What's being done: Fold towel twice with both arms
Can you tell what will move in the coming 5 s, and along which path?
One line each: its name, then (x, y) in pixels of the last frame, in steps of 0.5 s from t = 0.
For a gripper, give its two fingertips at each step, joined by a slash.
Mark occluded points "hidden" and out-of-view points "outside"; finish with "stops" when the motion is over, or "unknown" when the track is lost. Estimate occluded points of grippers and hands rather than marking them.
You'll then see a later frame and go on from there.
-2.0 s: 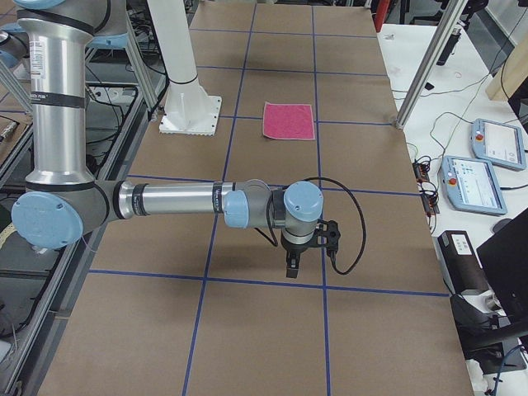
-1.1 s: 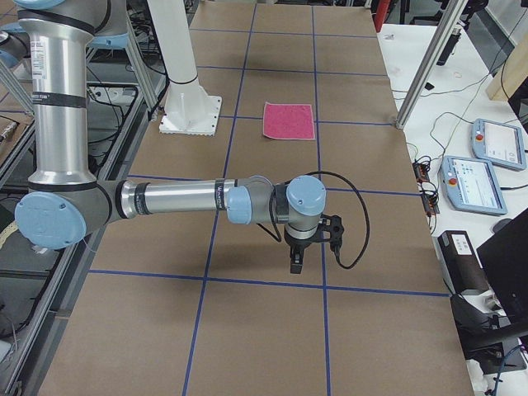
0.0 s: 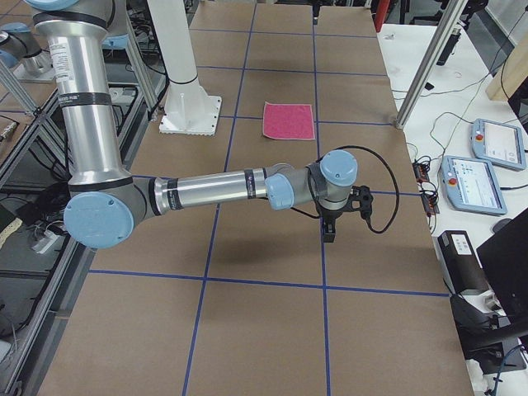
robot's left gripper: (314, 19)/(313, 25) (302, 52)/(305, 57) (288, 70)/(294, 74) (277, 92)/(282, 96) (274, 99)/(279, 104) (272, 102)/(276, 107) (271, 102)/(276, 107) (270, 102)/(274, 107) (266, 103)/(269, 109) (262, 105)/(265, 110) (263, 107)/(265, 110)
robot's right gripper: (325, 210)/(326, 237) (327, 178)/(324, 201) (316, 142)/(310, 163) (301, 129)/(295, 149) (293, 127)/(288, 147) (292, 122)/(287, 142) stops

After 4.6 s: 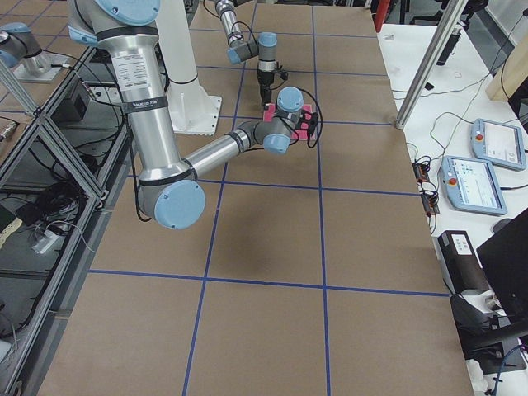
robot's right gripper: (292, 122)/(286, 141) (291, 122)/(286, 141) (291, 122)/(286, 141) (291, 121)/(285, 141) (285, 120)/(280, 140) (274, 119)/(268, 137) (271, 118)/(264, 135) (272, 122)/(266, 138) (270, 125)/(265, 140) (269, 129)/(266, 138) (268, 134)/(268, 134)

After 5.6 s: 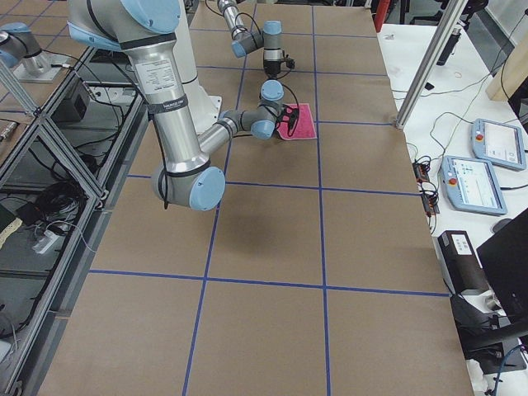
pink and grey towel: (292, 120) (295, 119) (298, 118) (301, 117) stops
robot's left gripper: (272, 101)/(272, 101) (282, 97)/(282, 97) (287, 97)/(287, 97) (293, 99)/(293, 99) (296, 101)/(296, 101) (297, 100)/(297, 100) (296, 100)/(296, 100) (296, 101)/(296, 101) (297, 102)/(297, 102) stops
robot's right gripper: (274, 129)/(274, 129) (285, 124)/(285, 124) (297, 124)/(297, 124) (303, 127)/(303, 128) (305, 128)/(305, 128) (307, 127)/(307, 127) (308, 130)/(308, 130) (308, 131)/(307, 132) (307, 132)/(307, 132) (308, 130)/(307, 134) (311, 122)/(304, 137)

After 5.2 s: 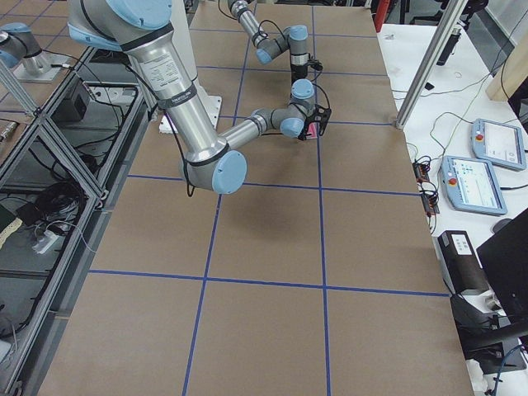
robot's left gripper: (296, 98)/(302, 103) (297, 100)/(304, 105) (298, 103)/(305, 108) (299, 106)/(307, 112) (300, 107)/(307, 112) (303, 107)/(311, 112) (310, 106)/(319, 111) (318, 101)/(327, 106) (332, 86)/(342, 90) (338, 79)/(348, 82) (339, 77)/(349, 80)
robot's right gripper: (311, 121)/(304, 138) (315, 122)/(307, 138) (318, 125)/(311, 141) (321, 129)/(314, 146) (322, 131)/(315, 148) (322, 132)/(315, 149) (322, 132)/(315, 150) (322, 131)/(315, 148) (318, 127)/(310, 145) (308, 120)/(300, 136) (308, 120)/(300, 135)

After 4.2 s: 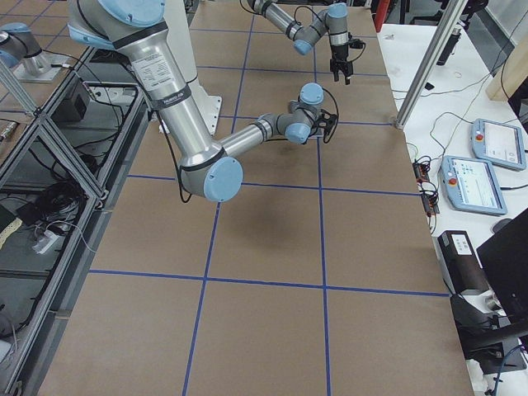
pink and grey towel: (306, 120) (306, 120) (306, 120) (306, 120) (306, 120) (306, 120) (307, 121) (308, 124) (295, 121) (281, 119) (278, 117)
robot's right gripper: (312, 124)/(304, 140) (309, 119)/(300, 134) (307, 123)/(299, 138) (304, 125)/(297, 139) (301, 130)/(296, 138) (301, 136)/(300, 137) (305, 136)/(304, 136) (307, 132)/(307, 133) (273, 116)/(272, 116) (259, 105)/(259, 105) (263, 101)/(263, 101)

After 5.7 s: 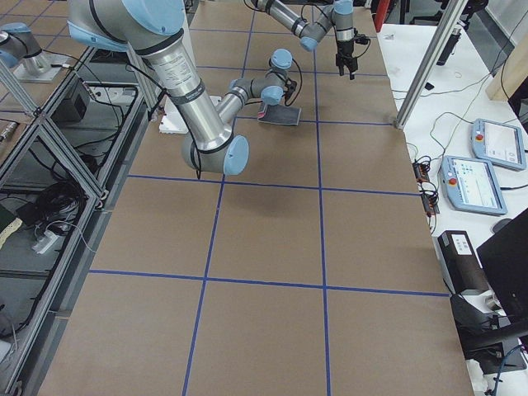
pink and grey towel: (280, 114) (281, 114) (283, 114) (287, 114) (291, 115) (295, 115) (299, 116) stops
robot's right gripper: (266, 97)/(266, 97) (268, 96)/(268, 97) (277, 97)/(277, 97) (287, 98)/(287, 99) (293, 97)/(293, 97) (300, 97)/(300, 97) (308, 102)/(308, 102) (315, 105)/(315, 106) (317, 111)/(317, 111) (319, 110)/(317, 114) (326, 98)/(317, 112)

